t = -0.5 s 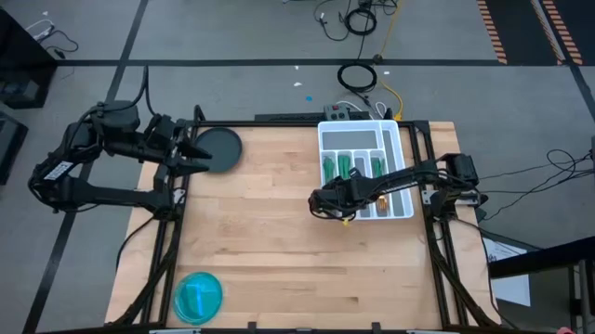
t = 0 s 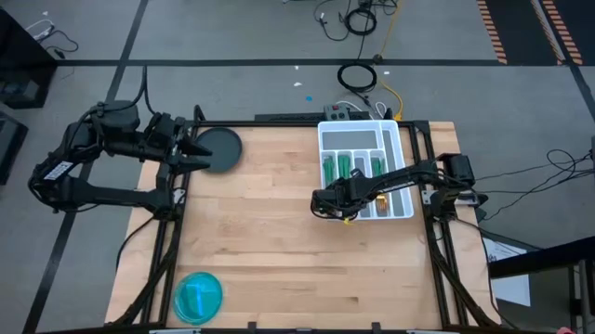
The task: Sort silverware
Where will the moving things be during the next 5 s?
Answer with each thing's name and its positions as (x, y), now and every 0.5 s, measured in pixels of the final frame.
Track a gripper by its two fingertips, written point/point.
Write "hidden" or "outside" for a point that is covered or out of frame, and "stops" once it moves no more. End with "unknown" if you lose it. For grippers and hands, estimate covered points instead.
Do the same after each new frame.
robot's left gripper: (213, 153)/(211, 165) (215, 153)/(213, 164) (217, 153)/(215, 164) (217, 151)/(216, 162) (212, 118)/(209, 131) (121, 88)/(114, 103) (138, 118)/(135, 132) (165, 141)/(162, 153) (191, 159)/(188, 170) (215, 171)/(211, 181) (226, 183)/(222, 192)
robot's right gripper: (332, 183)/(332, 183) (331, 188)/(331, 188) (329, 192)/(327, 192) (331, 188)/(326, 189) (339, 185)/(335, 180) (433, 155)/(432, 151) (458, 158)/(458, 154) (436, 172)/(435, 168) (405, 186)/(404, 183) (392, 199)/(390, 196) (379, 210)/(379, 208)

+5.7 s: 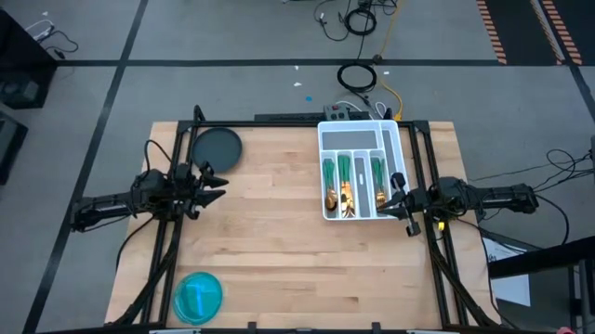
robot's left gripper: (230, 184)/(226, 193) (228, 172)/(227, 181) (231, 175)/(230, 184) (230, 174)/(230, 185) (232, 189)/(230, 201) stops

